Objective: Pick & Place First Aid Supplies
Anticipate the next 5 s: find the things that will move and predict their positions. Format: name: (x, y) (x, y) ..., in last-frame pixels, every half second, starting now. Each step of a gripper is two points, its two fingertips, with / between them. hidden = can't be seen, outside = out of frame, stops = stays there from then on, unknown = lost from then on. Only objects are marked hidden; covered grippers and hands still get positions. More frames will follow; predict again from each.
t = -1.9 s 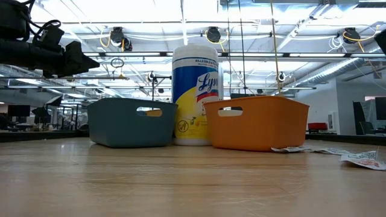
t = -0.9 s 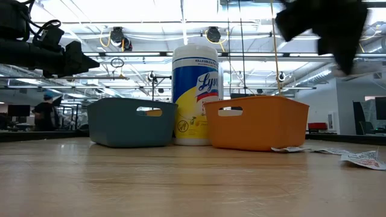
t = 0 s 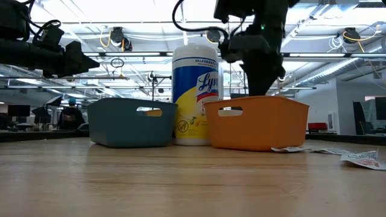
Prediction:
robot's right gripper: (254, 102)/(254, 102) (251, 108)/(253, 108) (263, 77)/(262, 88) (287, 59)/(279, 73) outside outside outside outside outside outside outside

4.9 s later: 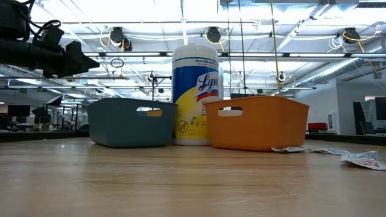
robot's right gripper: outside outside (303, 70)/(303, 70) (264, 84)/(264, 84) (253, 102)/(253, 102) (256, 90)/(260, 94) (295, 69)/(285, 77) (348, 53)/(326, 63) outside outside outside

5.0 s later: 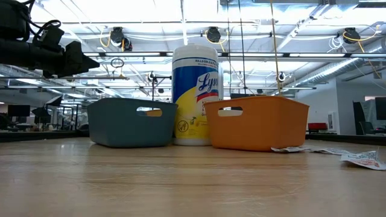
white first aid packet: hidden hidden hidden hidden (319, 68) (275, 86) hidden hidden hidden hidden hidden
robot's right gripper: outside outside outside outside (311, 73)/(311, 73) (269, 87)/(269, 87) (262, 119)/(262, 119) (264, 121)/(268, 122) (269, 99)/(272, 102) (302, 85)/(295, 92) outside/(383, 49)

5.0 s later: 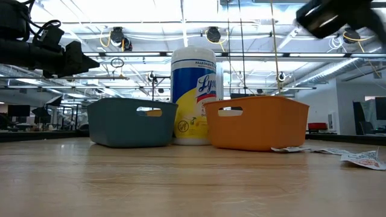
robot's right gripper: outside/(383, 49) outside outside outside outside outside outside outside (309, 77)/(309, 77) (271, 93)/(271, 93) (260, 113)/(260, 113)

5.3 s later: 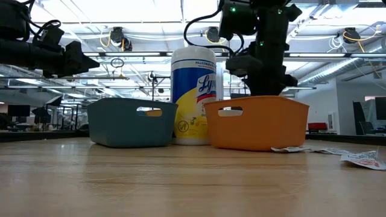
white packet with red print: (365, 160) (365, 160) (365, 160) (365, 160) (365, 160) (365, 160) (356, 138) (340, 103) (324, 67) (287, 74) hidden
robot's right gripper: (259, 113)/(260, 113) (255, 95)/(259, 98) (272, 83)/(260, 85) (315, 65)/(289, 69) outside/(349, 90) outside/(348, 144) (382, 159)/(363, 156) (376, 112)/(376, 112) (326, 70)/(326, 70) (293, 74)/(293, 74) (267, 97)/(267, 97)

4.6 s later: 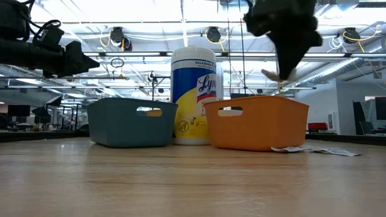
white packet with red print: (279, 75) hidden hidden hidden (276, 96) hidden hidden hidden hidden hidden hidden
white packet with barcode: (332, 151) (332, 151) (332, 151) (332, 151) (332, 151) (332, 151) (332, 151) (333, 148) (334, 138) (349, 103) (332, 80)
robot's right gripper: (285, 77)/(285, 77) (269, 104)/(269, 104) (263, 118)/(263, 118) (258, 110)/(265, 111) (278, 87)/(289, 88) (312, 78)/(323, 79) (329, 110)/(338, 110) (328, 147)/(337, 146) (340, 140)/(341, 140) (347, 99)/(347, 99) (352, 82)/(352, 82)

